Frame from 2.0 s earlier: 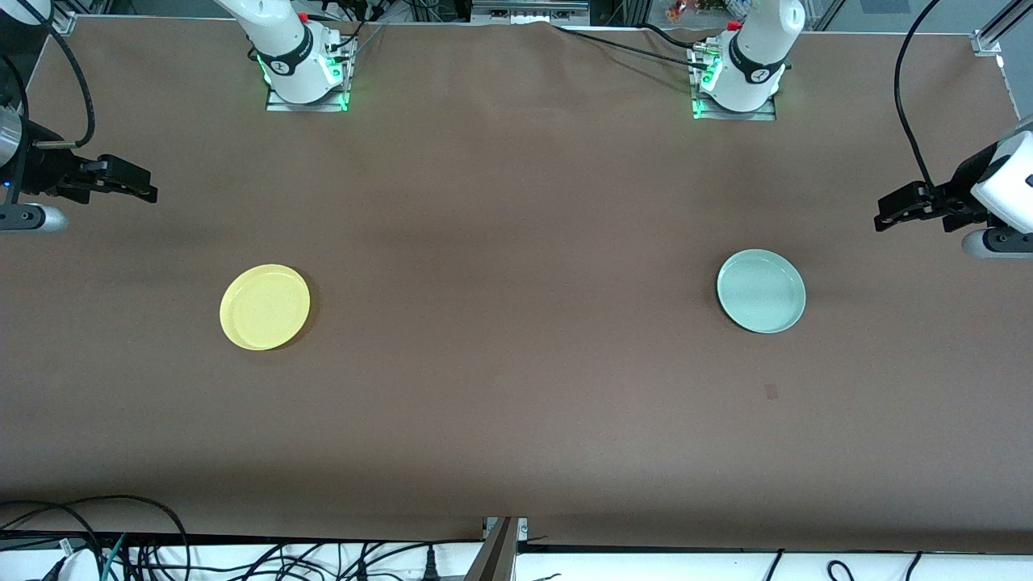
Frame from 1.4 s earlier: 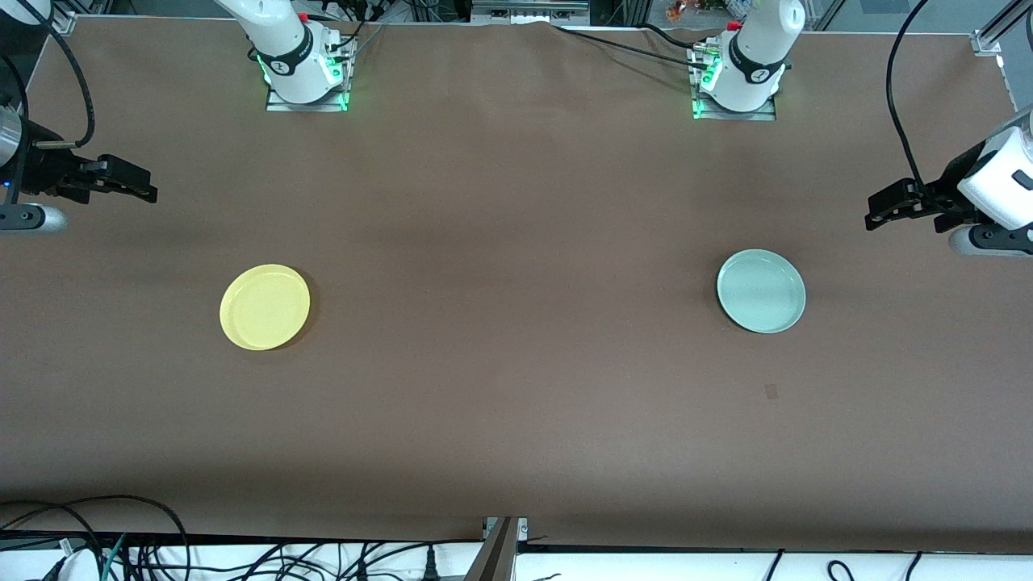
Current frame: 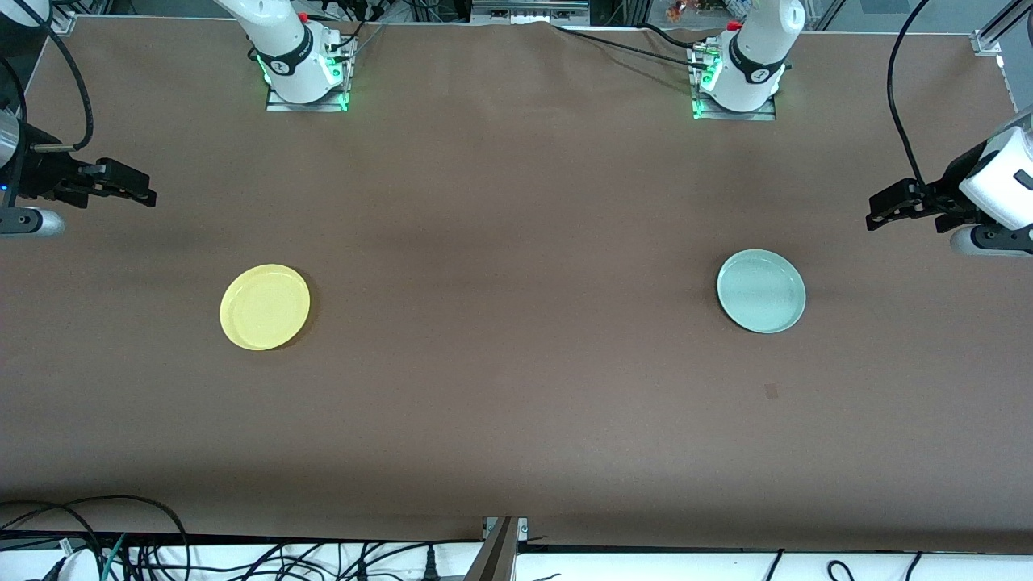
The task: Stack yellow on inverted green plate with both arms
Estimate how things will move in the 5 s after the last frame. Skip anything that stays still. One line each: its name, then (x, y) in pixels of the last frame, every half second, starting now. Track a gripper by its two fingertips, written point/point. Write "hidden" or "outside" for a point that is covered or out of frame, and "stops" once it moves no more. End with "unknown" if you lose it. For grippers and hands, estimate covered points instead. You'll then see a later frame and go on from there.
robot's left gripper: (871, 223)/(935, 226) (873, 223)/(937, 226) (875, 224)/(939, 226) (876, 224)/(940, 226) (877, 224)/(941, 226) (878, 224)/(942, 226) (874, 235)/(936, 236) (877, 236)/(939, 237) (872, 242)/(934, 243) (858, 252)/(918, 254) (832, 273)/(885, 273)

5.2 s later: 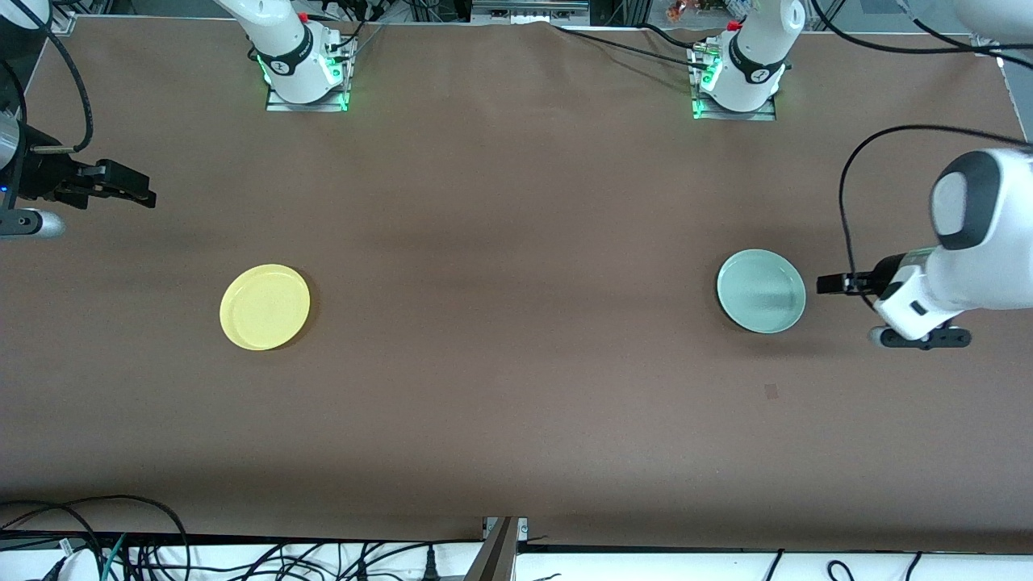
pale green plate: (760, 290) (760, 290) (760, 290) (760, 290) (760, 293) (753, 300) (732, 309) (692, 321) (644, 316) (618, 292) (588, 277)
robot's left gripper: (818, 288)/(869, 288) (789, 294)/(832, 293) (776, 290)/(817, 288) (778, 290)/(817, 290) (791, 295)/(802, 296) (804, 301)/(805, 301) (791, 311)/(793, 311) (744, 322)/(746, 322) (688, 311)/(689, 311) (652, 263)/(653, 262) (601, 252)/(602, 252)
robot's right gripper: (88, 203)/(151, 202) (88, 203)/(151, 202) (89, 203)/(151, 203) (94, 207)/(155, 206) (112, 220)/(170, 220) (111, 222)/(169, 222) (122, 242)/(178, 243) (153, 272)/(203, 274) (156, 290)/(203, 291) (169, 295)/(209, 296) (187, 299)/(225, 298)

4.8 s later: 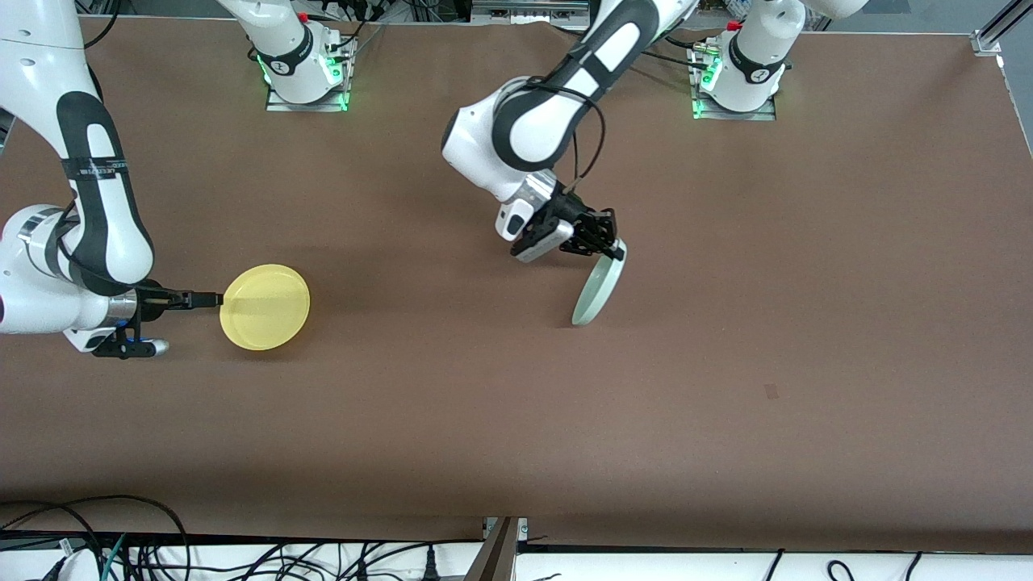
pale green plate: (599, 282) (572, 269) (567, 264) (581, 266) (583, 272) (571, 273) (555, 268) (539, 263) (507, 261) (500, 272) (494, 282)
robot's left gripper: (623, 257)/(624, 257) (584, 239)/(585, 239) (583, 239)/(584, 238) (592, 233)/(592, 232) (593, 241)/(593, 240) (577, 247)/(583, 238) (542, 246)/(564, 225) (519, 249)/(550, 232) (481, 252)/(519, 236) (454, 266)/(494, 250) (419, 287)/(460, 271)
robot's right gripper: (180, 299)/(218, 299) (195, 296)/(230, 294) (199, 294)/(234, 291) (203, 296)/(236, 293) (222, 296)/(233, 295) (234, 299)/(235, 299) (224, 313)/(225, 313) (211, 328)/(212, 327) (213, 328)/(214, 328) (212, 330)/(212, 329) (222, 329)/(223, 328)

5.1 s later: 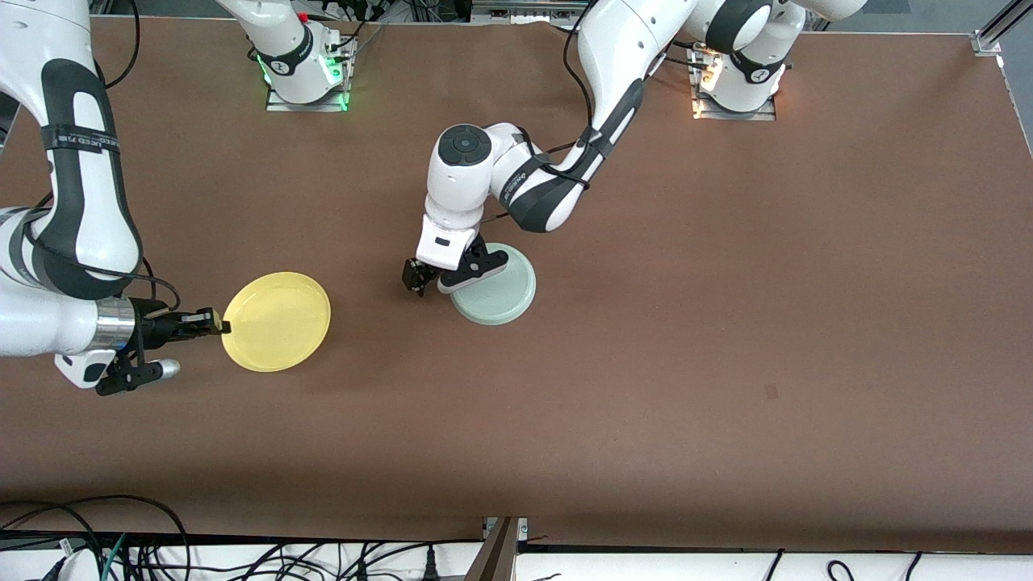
yellow plate: (276, 321) (317, 312) (371, 307) (419, 295) (465, 281) (486, 275) (490, 274) (492, 273) (492, 275) stops
robot's left gripper: (419, 291)/(459, 274) (459, 333)/(499, 315) (566, 348)/(615, 338) (689, 317)/(746, 312) (792, 227)/(857, 229) (860, 216)/(926, 218) (866, 215)/(931, 217) (879, 218)/(944, 219) (885, 221)/(952, 222) (879, 225)/(945, 226) (878, 225)/(944, 226)
robot's right gripper: (225, 328)/(226, 328) (258, 317)/(259, 317) (312, 311)/(313, 311) (396, 301)/(397, 300) (434, 285)/(435, 285) (443, 279)/(444, 279) (444, 278)/(445, 278) (446, 278)/(447, 278) (447, 280)/(448, 279) (447, 282)/(449, 282) (419, 299)/(447, 293)

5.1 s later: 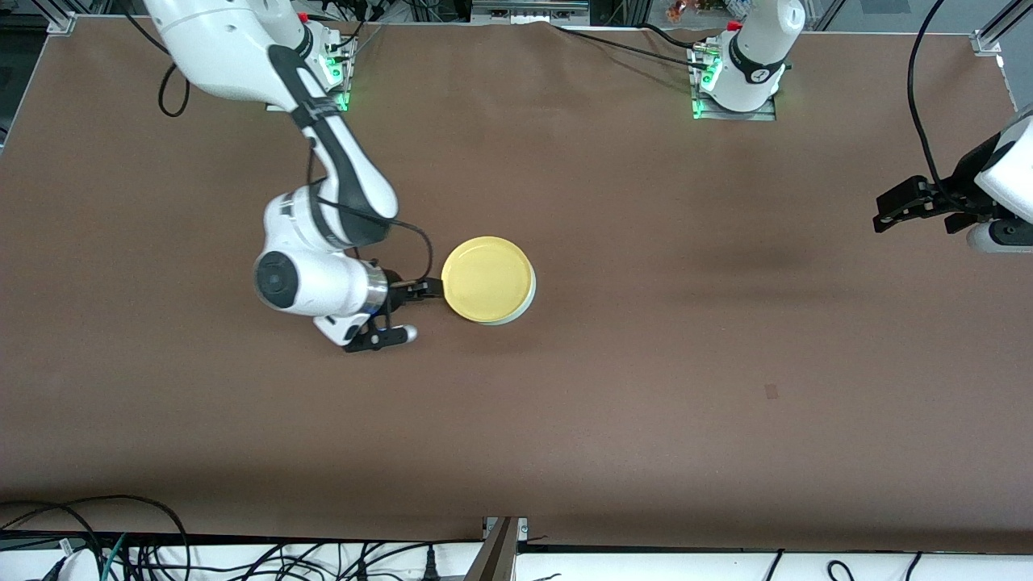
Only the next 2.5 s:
robot's right gripper: (406, 300)/(440, 293) (329, 319)/(375, 312) (236, 304)/(289, 300) (158, 265)/(217, 264) (110, 208)/(173, 208) (86, 175)/(151, 175)

